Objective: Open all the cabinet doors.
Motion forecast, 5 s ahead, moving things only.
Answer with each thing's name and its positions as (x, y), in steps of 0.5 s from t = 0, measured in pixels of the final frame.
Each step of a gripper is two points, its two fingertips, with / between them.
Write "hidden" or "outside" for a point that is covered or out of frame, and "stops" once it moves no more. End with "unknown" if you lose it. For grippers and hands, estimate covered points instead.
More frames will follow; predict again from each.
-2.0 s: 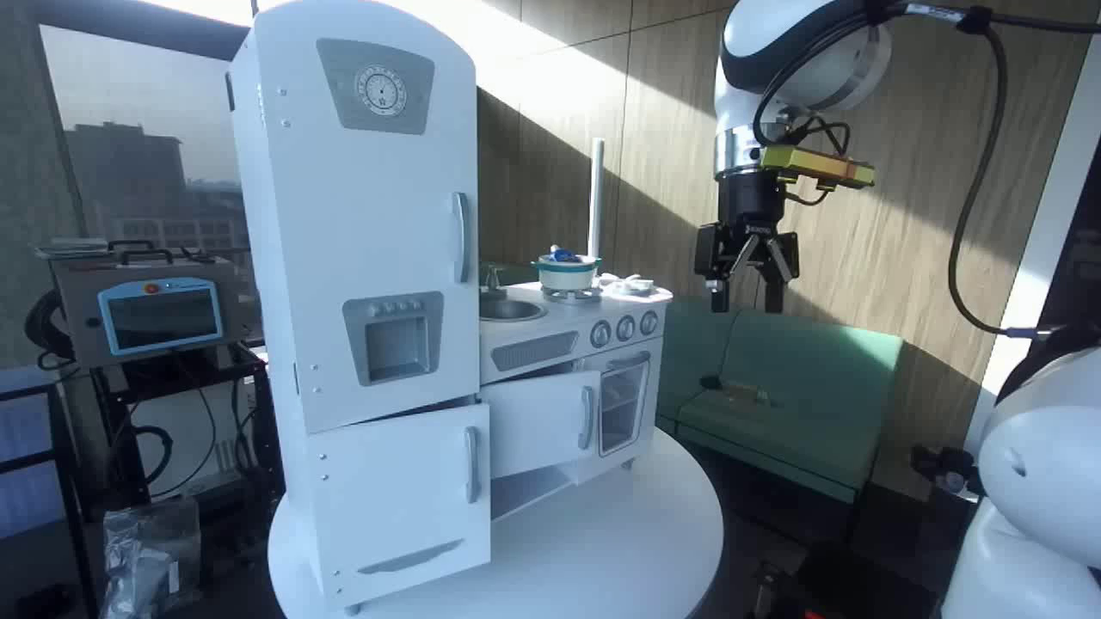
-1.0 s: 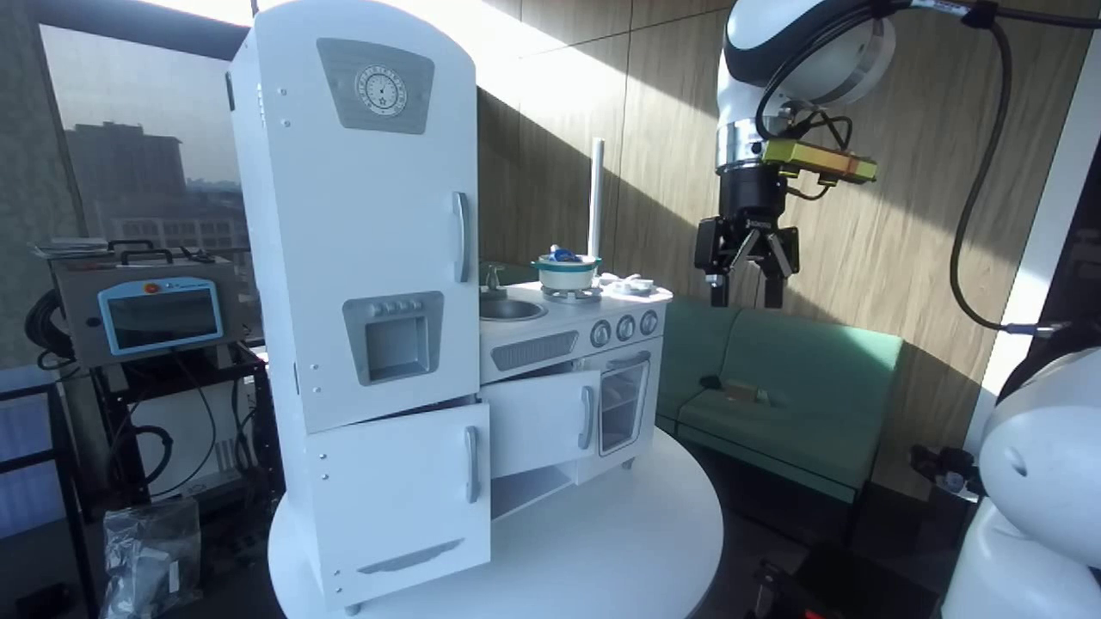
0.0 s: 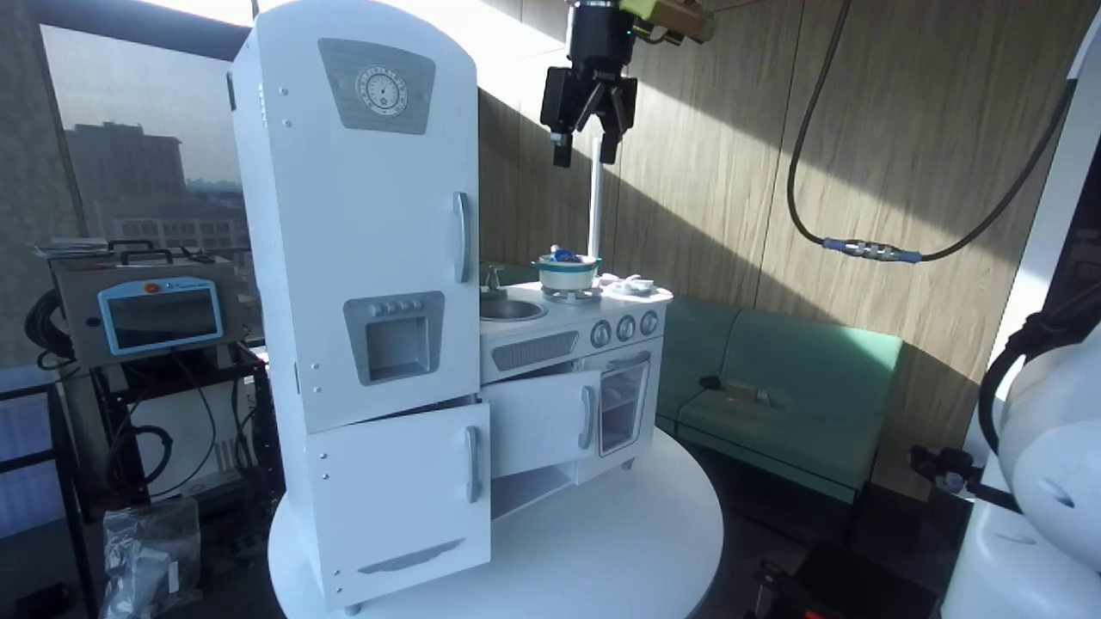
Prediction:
tall white fridge door with clock: (375, 215) (375, 215) (375, 215) (375, 215) (375, 215) (377, 215) (371, 217) (280, 236) (146, 254) (145, 254) (184, 254)
gripper: (607, 160)/(566, 164) (577, 35)/(533, 38) (562, 34)/(518, 40) (547, 24)/(510, 38) (519, 38)/(486, 51) (457, 45)/(424, 43) (443, 9)/outside (418, 5)/outside (422, 5)/outside (446, 0)/outside outside

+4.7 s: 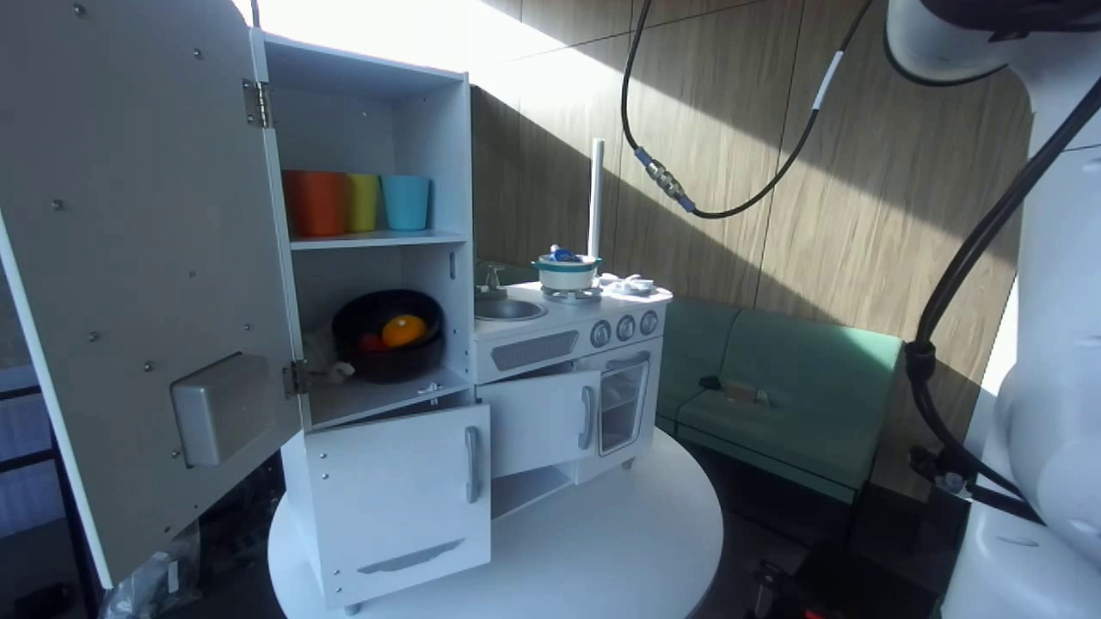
tall white fridge door with clock: (145, 254) (204, 254) (257, 254) (249, 255) (231, 257) (202, 258) (174, 259) (157, 257) (148, 254) stops
gripper: outside (502, 15)/outside (543, 135)/(504, 115) (560, 197)/(526, 181) (562, 196)/(528, 179) (559, 253)/(524, 235) (580, 357)/(546, 338) (585, 400)/(555, 396) (559, 398)/(534, 405) (520, 407)/(503, 425) (464, 412)/(451, 439)

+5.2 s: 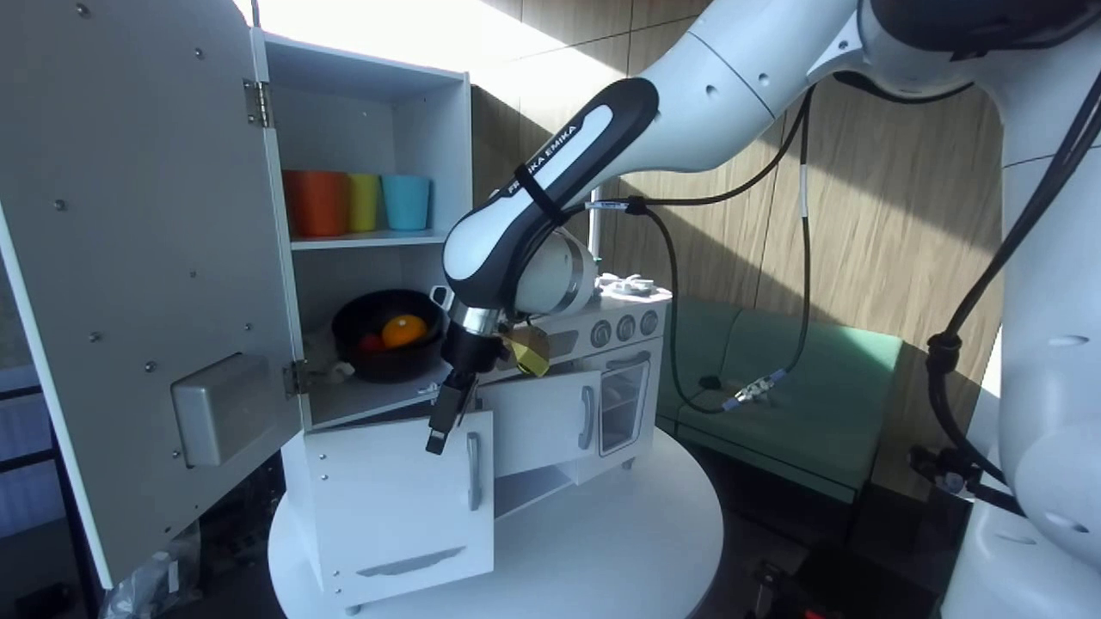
tall white fridge door with clock: (145, 254) (145, 254) (145, 254) (140, 254) (127, 251) stops
white freezer door with grey trim: (404, 507) (361, 527) (318, 547) (227, 556) (217, 555) stops
gripper: (449, 424)/(435, 451) (429, 454)/(411, 475) (418, 451)/(398, 459) (469, 361)/(447, 367) (552, 310)/(526, 311) (624, 332)/(598, 335) (634, 353)/(611, 362) (634, 358)/(618, 377) (614, 361)/(602, 385) (592, 369)/(585, 394) (553, 392)/(541, 413)

